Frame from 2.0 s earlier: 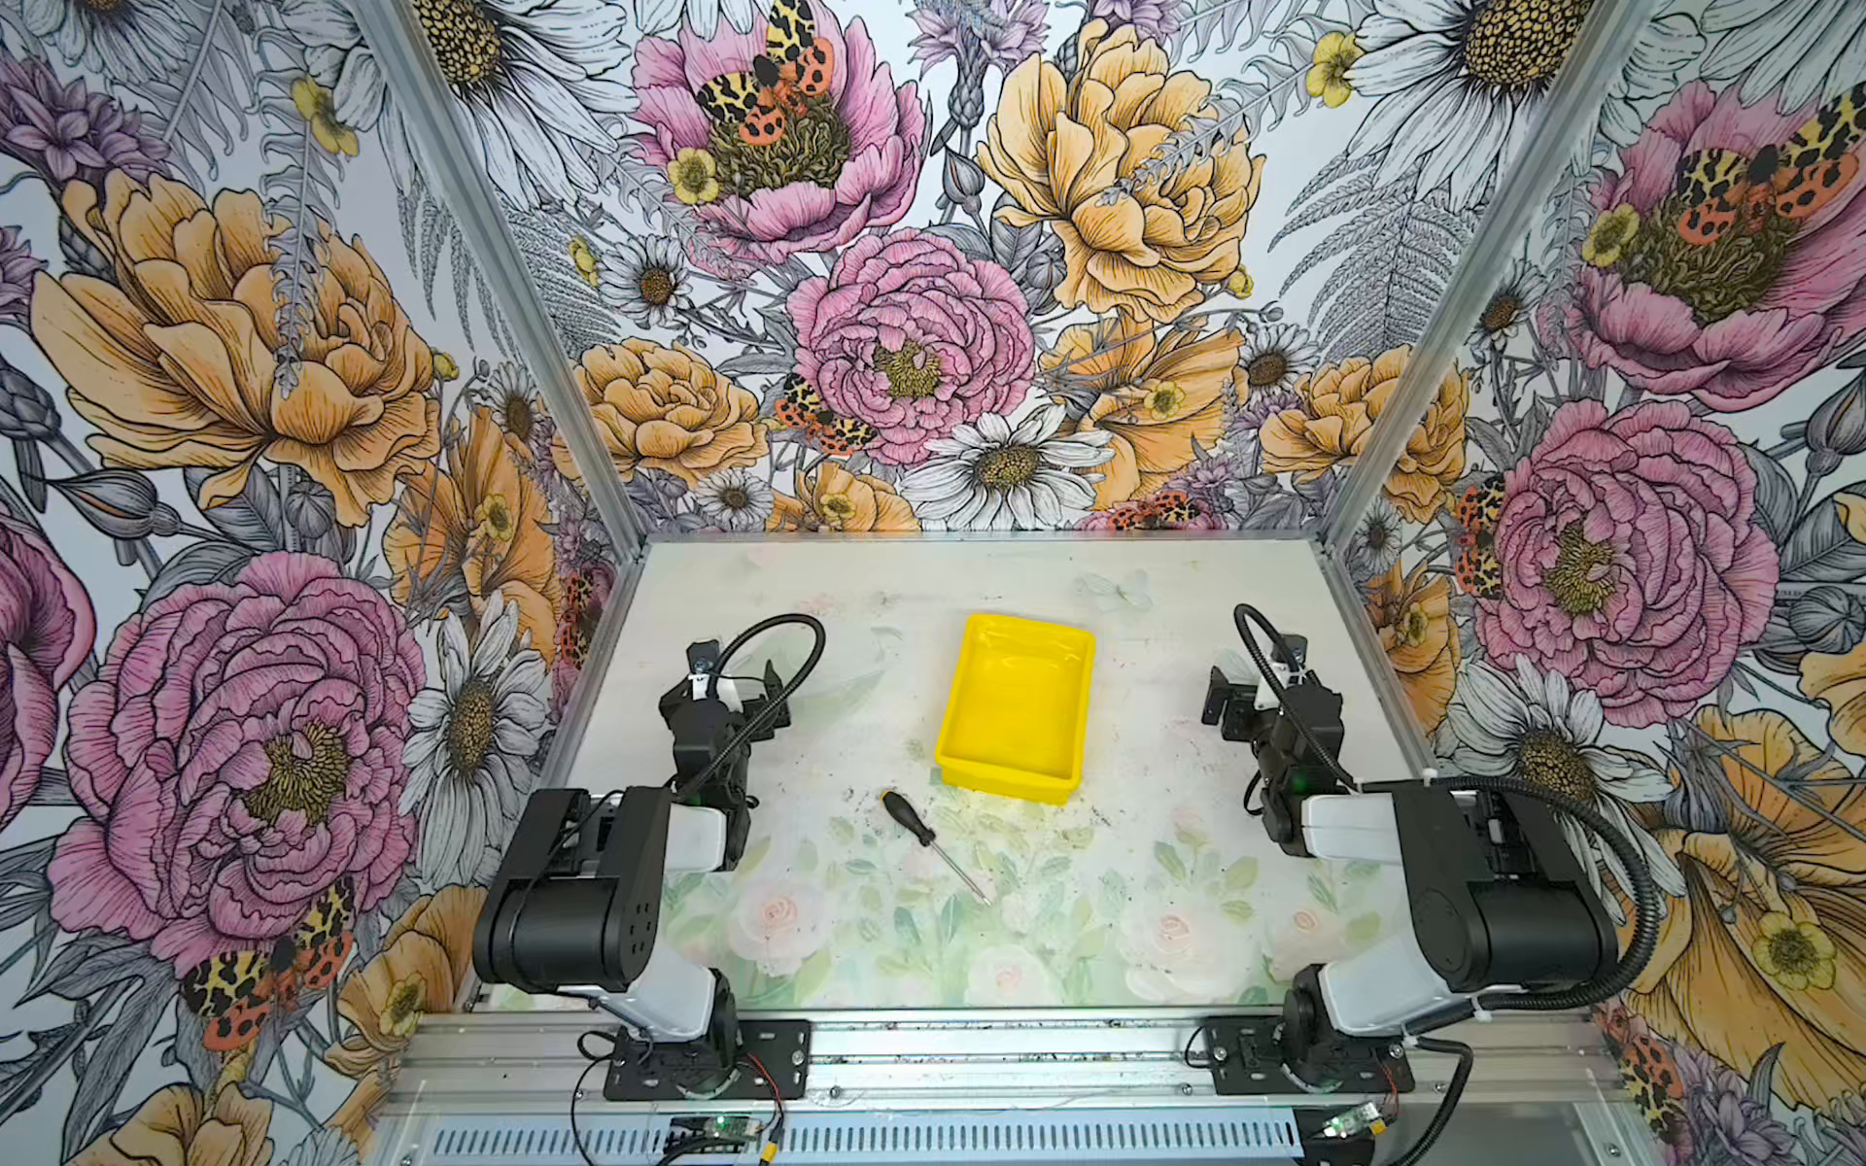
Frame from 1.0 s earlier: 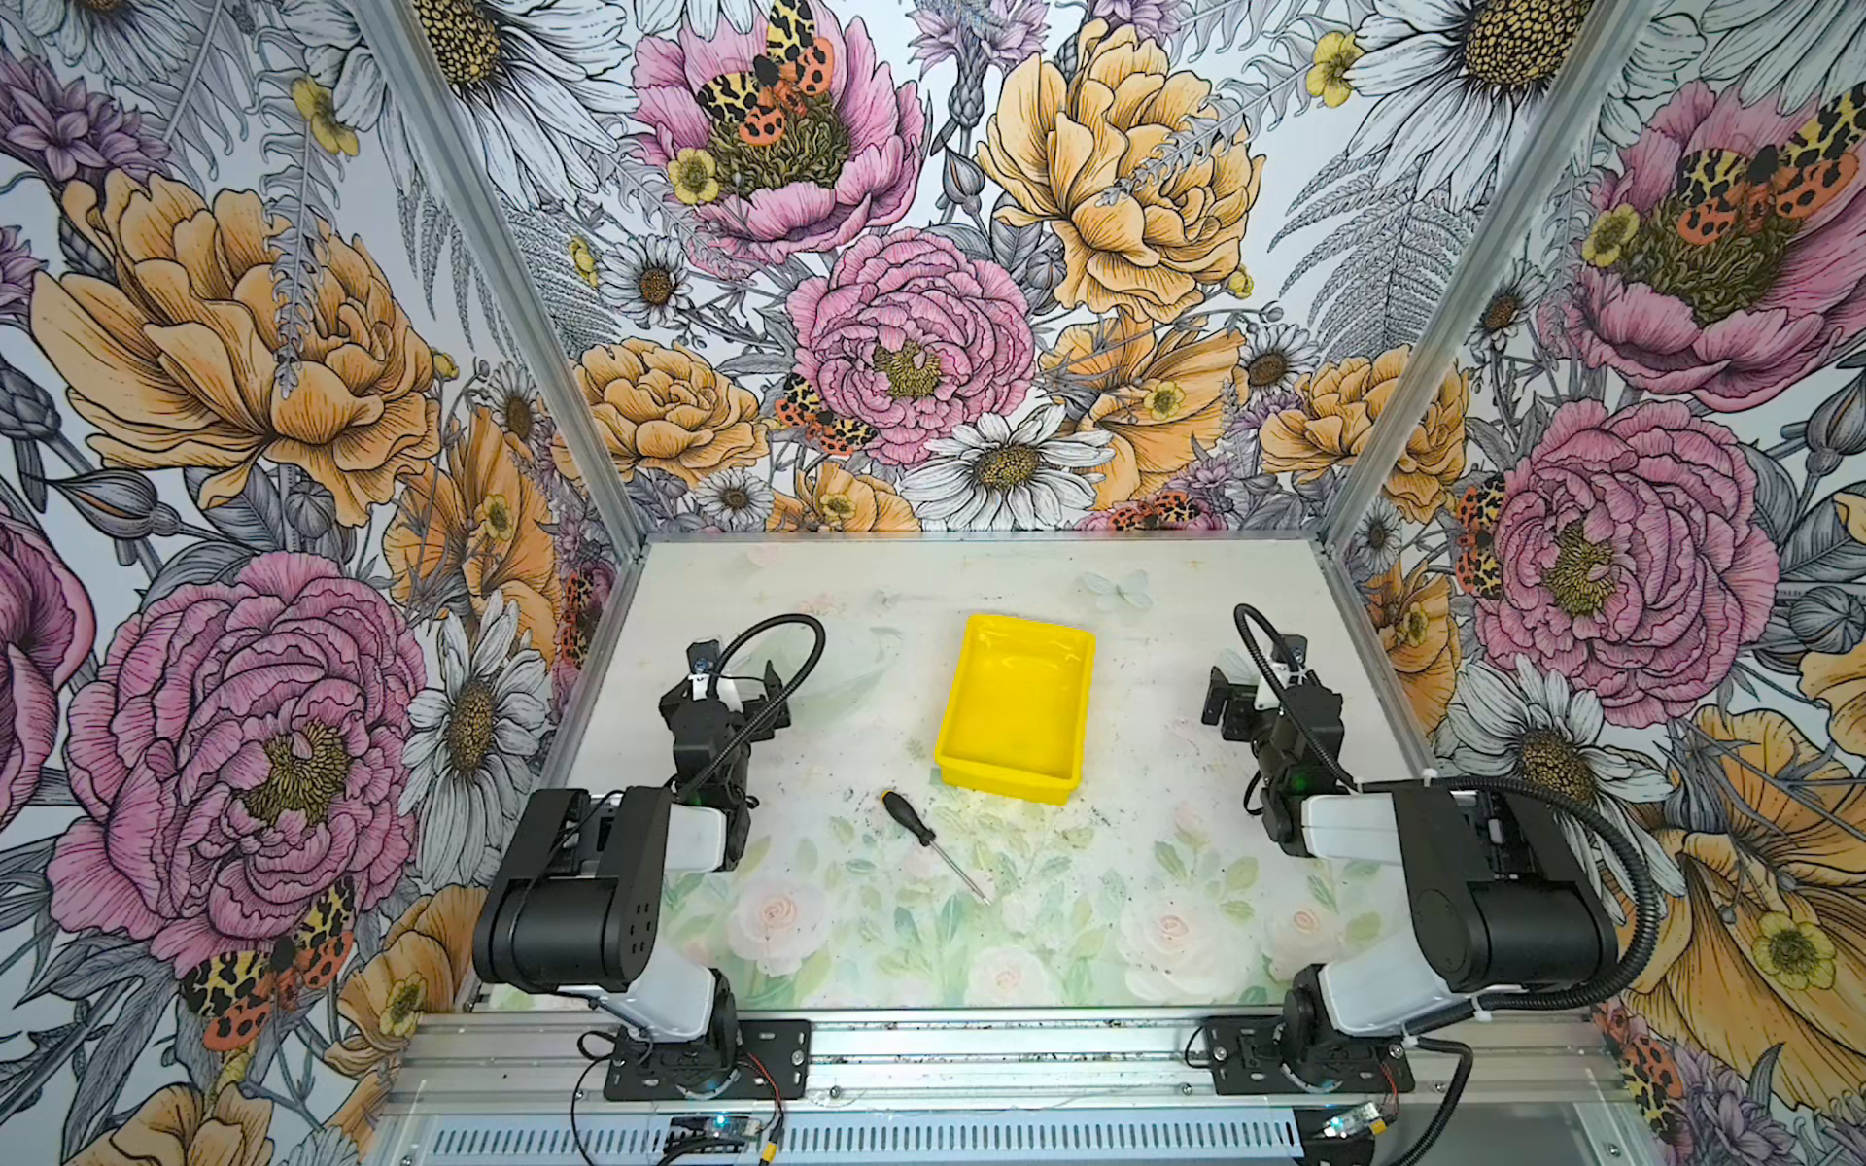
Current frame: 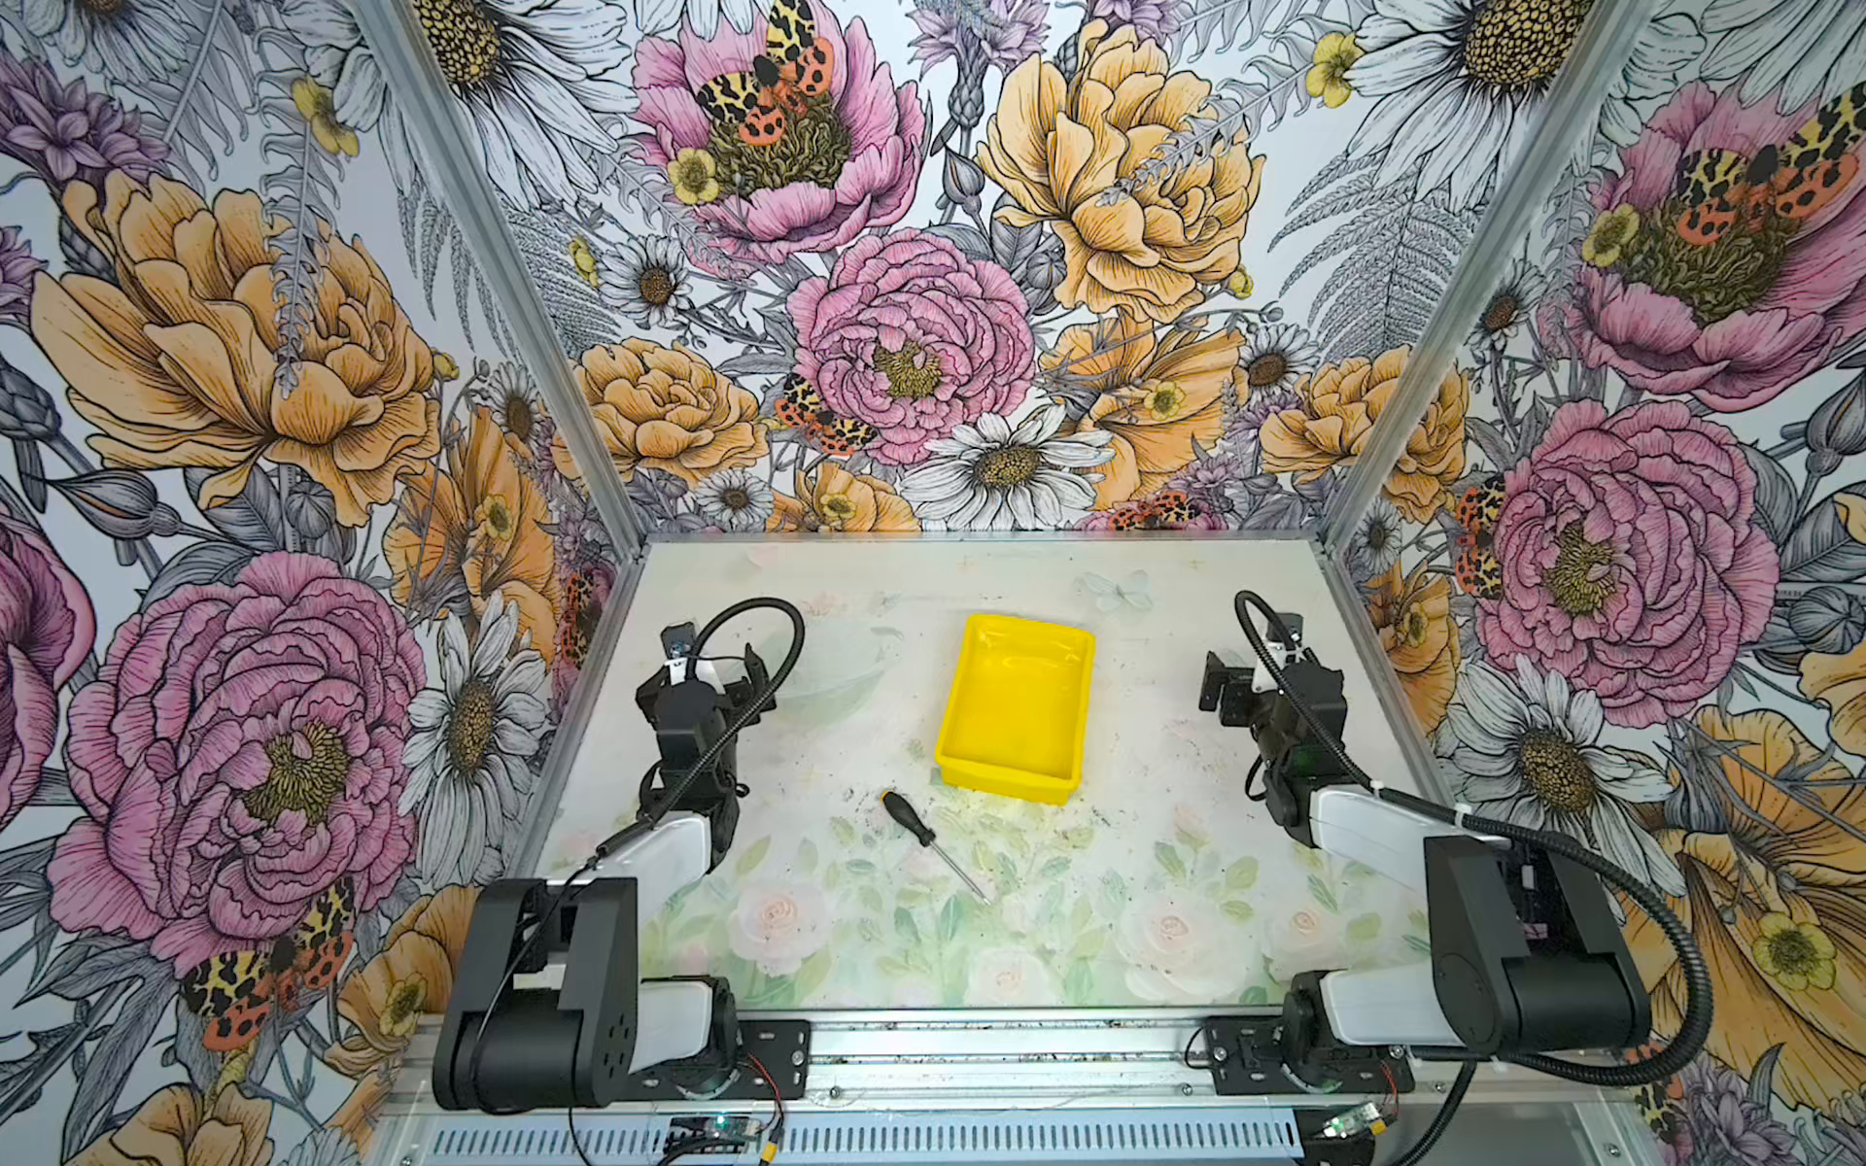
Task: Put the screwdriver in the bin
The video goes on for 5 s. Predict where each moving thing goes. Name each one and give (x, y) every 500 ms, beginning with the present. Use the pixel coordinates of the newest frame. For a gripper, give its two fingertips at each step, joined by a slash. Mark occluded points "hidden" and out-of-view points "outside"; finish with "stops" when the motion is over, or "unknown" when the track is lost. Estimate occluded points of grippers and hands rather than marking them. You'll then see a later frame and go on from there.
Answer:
black-handled screwdriver: (933, 840) (933, 840) (933, 840) (933, 840) (933, 840) (933, 840) (933, 840) (926, 847) (919, 848) (934, 796) (957, 703)
left gripper: (656, 670)/(749, 647) (636, 688)/(732, 653) (685, 703)/(778, 685) (755, 733)/(835, 724) (817, 760)/(886, 771) (863, 780)/(923, 811) (880, 803)/(919, 841) (889, 817)/(907, 834) (897, 813)/(913, 813) (916, 761)/(934, 759) (947, 666)/(965, 666)
right gripper: (1210, 653)/(1300, 668) (1178, 615)/(1271, 621) (1050, 682)/(1128, 650) (996, 739)/(1064, 696) (999, 772)/(1067, 727) (1017, 806)/(1082, 758) (1037, 805)/(1103, 761) (1046, 792)/(1114, 753) (1053, 784)/(1123, 746) (1063, 770)/(1136, 735) (1076, 750)/(1154, 723)

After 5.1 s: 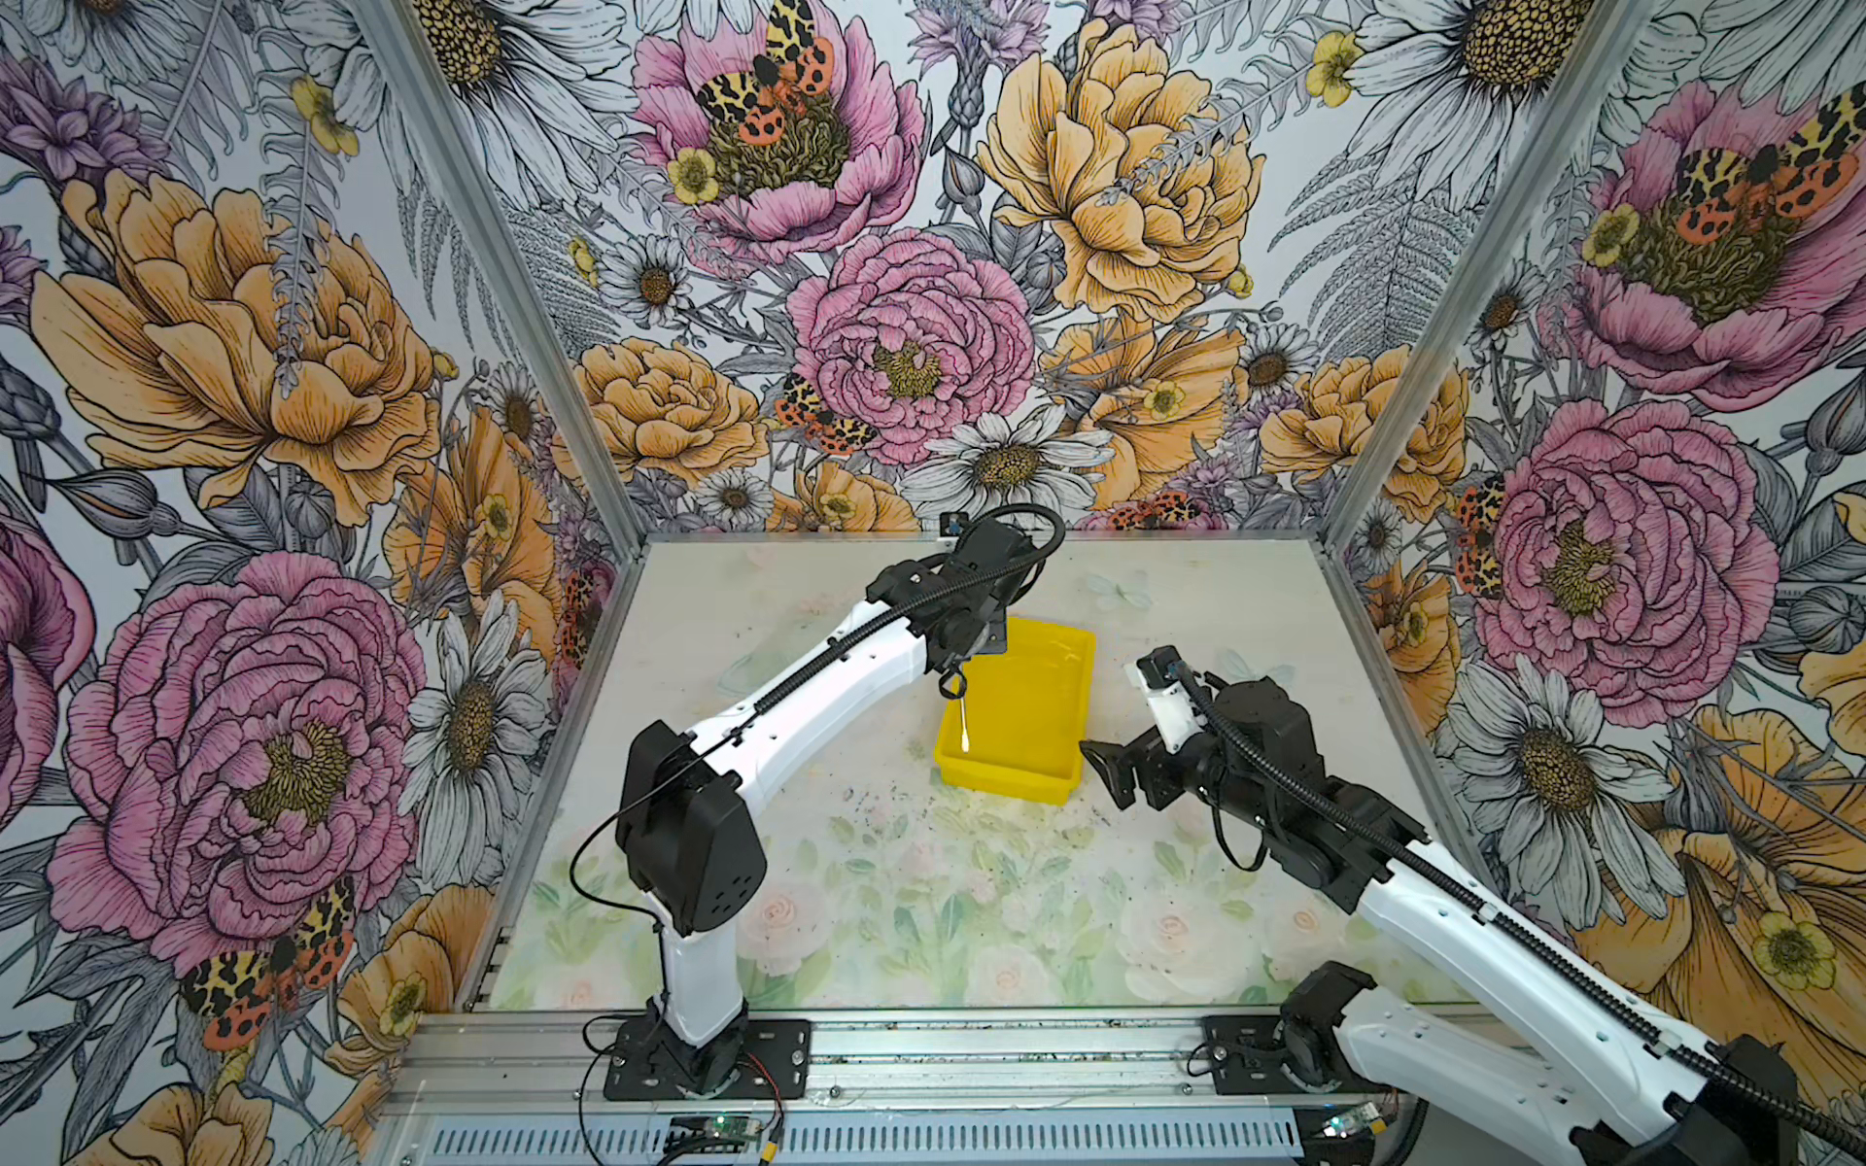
black-handled screwdriver: (962, 685) (1001, 659) (1016, 665) (1018, 690) (1018, 714) stops
left gripper: (953, 647)/(971, 647) (995, 623)/(1012, 623) (1010, 630)/(1027, 630) (1012, 657)/(1029, 657) (1011, 688)/(1030, 688) (1006, 687)/(1036, 690) (994, 669)/(1041, 675) (905, 691)/(960, 699) (773, 718)/(847, 712) (655, 740)/(748, 717) (651, 733)/(744, 712)
right gripper: (1079, 746)/(1157, 720) (1098, 729)/(1179, 710) (1108, 726)/(1190, 708) (1109, 726)/(1190, 708) (1111, 726)/(1193, 708) (1114, 723)/(1196, 708) (1124, 716)/(1209, 708) (1152, 696)/(1239, 698) (1186, 692)/(1273, 700) (1213, 697)/(1300, 709) (1214, 697)/(1302, 708)

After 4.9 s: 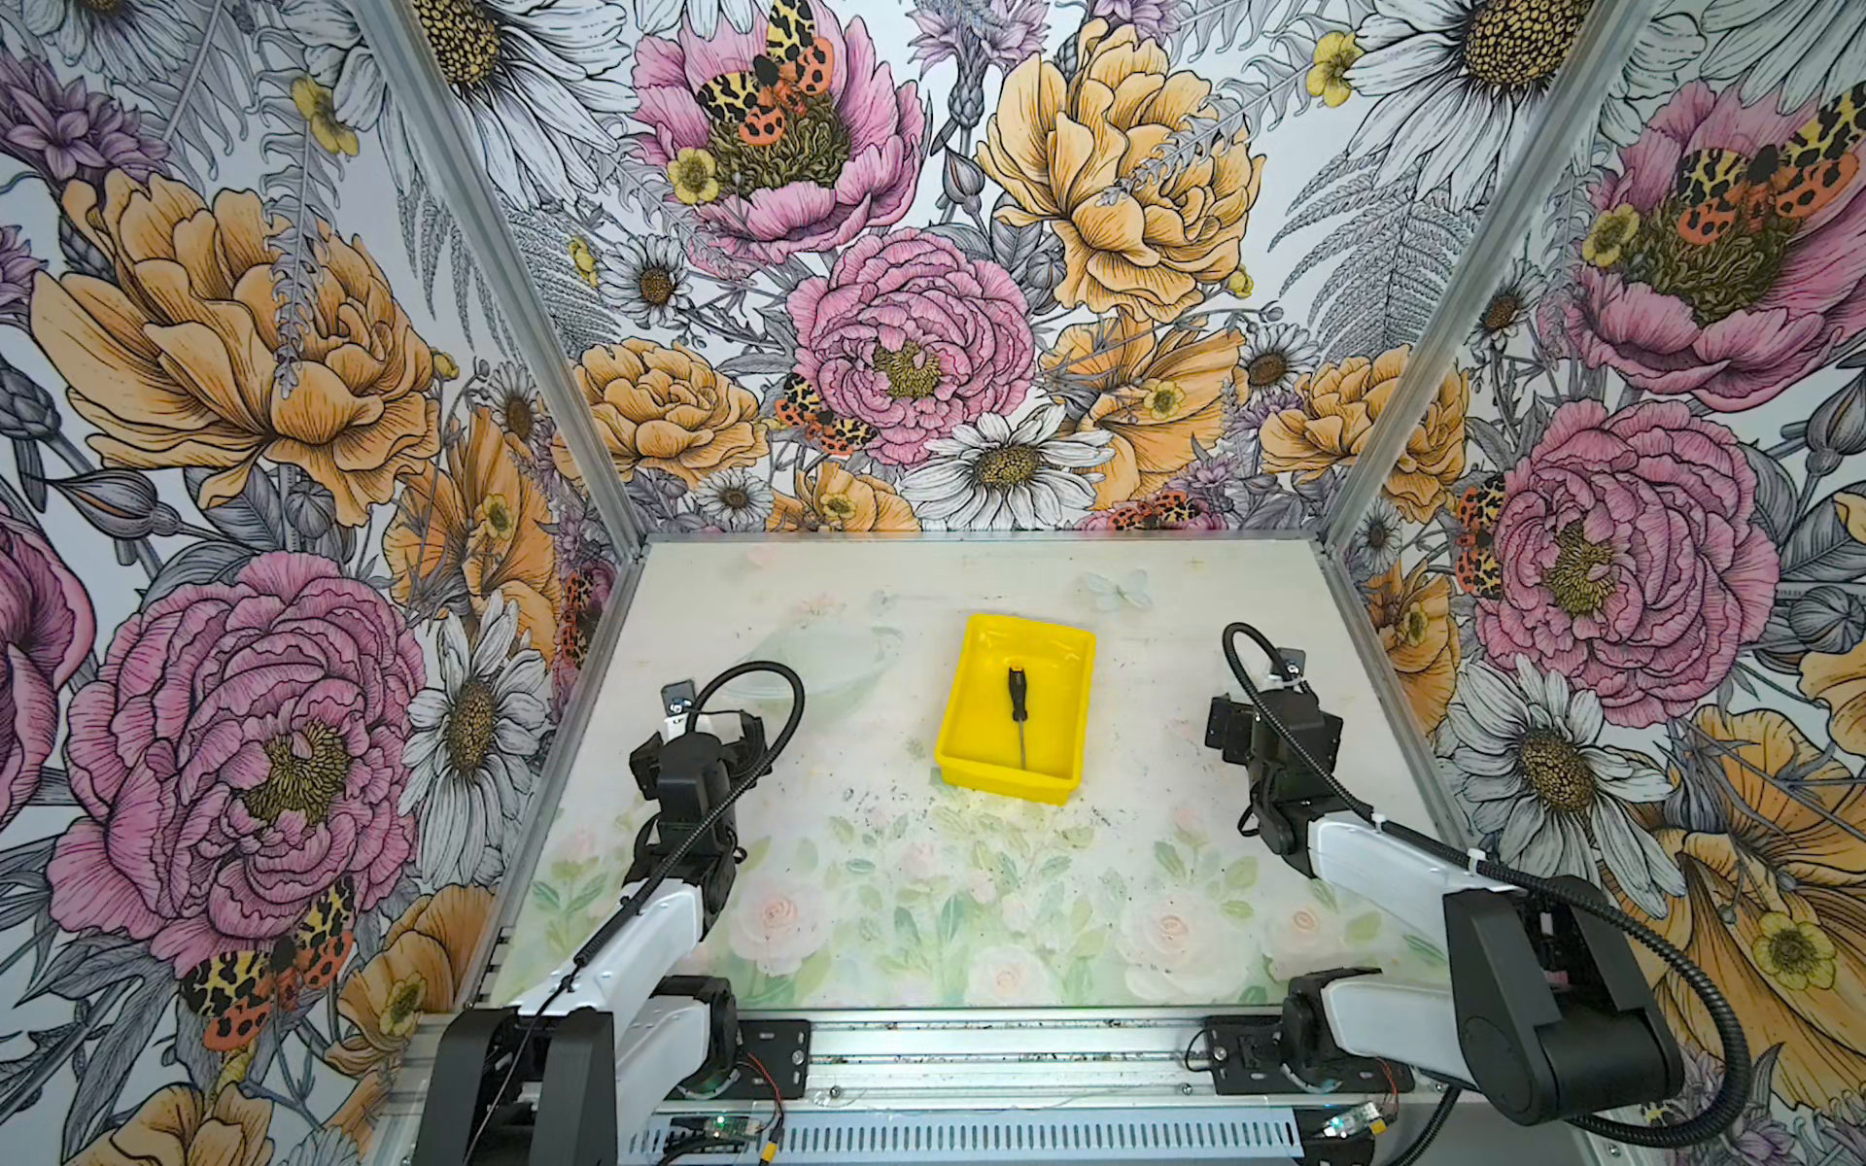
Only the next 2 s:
left gripper: (650, 737)/(743, 717) (653, 717)/(746, 694) (656, 697)/(746, 673) (673, 688)/(764, 670) (673, 688)/(764, 670)

